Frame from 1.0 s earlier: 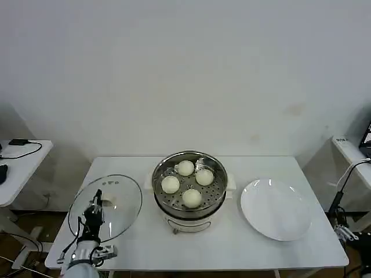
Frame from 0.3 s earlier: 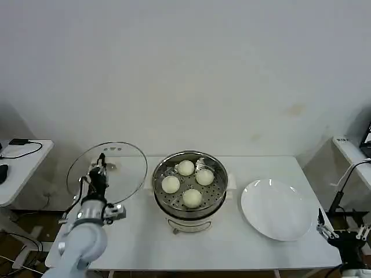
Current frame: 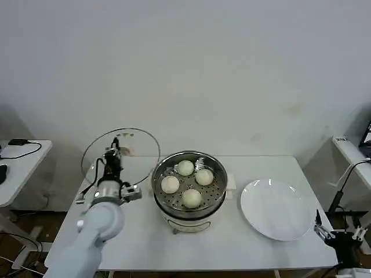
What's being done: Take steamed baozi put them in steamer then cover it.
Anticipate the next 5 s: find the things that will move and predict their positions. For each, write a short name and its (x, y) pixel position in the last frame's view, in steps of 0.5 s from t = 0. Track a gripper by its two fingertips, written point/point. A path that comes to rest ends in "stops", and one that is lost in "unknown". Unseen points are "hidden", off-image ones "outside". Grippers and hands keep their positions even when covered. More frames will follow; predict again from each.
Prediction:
glass lid with white handle: (121, 158) (151, 160) (171, 168) (183, 176) (186, 178) (188, 180) stops
left gripper: (116, 138)/(117, 148) (146, 138)/(147, 149) (168, 145)/(168, 156) (181, 153)/(182, 163) (185, 155)/(185, 165) (188, 157)/(188, 167) (189, 156)/(189, 169) (189, 153)/(189, 171) (190, 152)/(189, 173) (180, 155)/(183, 174) (157, 158)/(171, 174)
right gripper: (317, 209)/(353, 210) (309, 209)/(345, 210) (304, 209)/(340, 211) (301, 210)/(336, 211) (300, 210)/(335, 212) (298, 211)/(335, 212) (297, 211)/(333, 213) (295, 211)/(331, 213) (294, 212)/(330, 213) (292, 213)/(326, 213) (289, 214)/(319, 213)

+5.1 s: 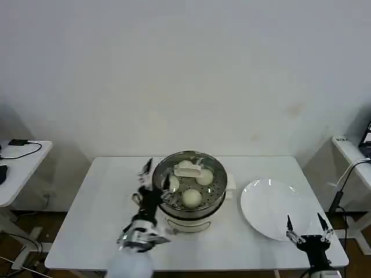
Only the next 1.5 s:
left gripper: (152, 158)/(169, 174) (92, 185)/(119, 188) (79, 200)/(108, 201) (80, 210)/(108, 209)
right gripper: (288, 214)/(318, 213) (283, 218)/(312, 215) (278, 219)/(307, 216) (272, 223)/(300, 220)

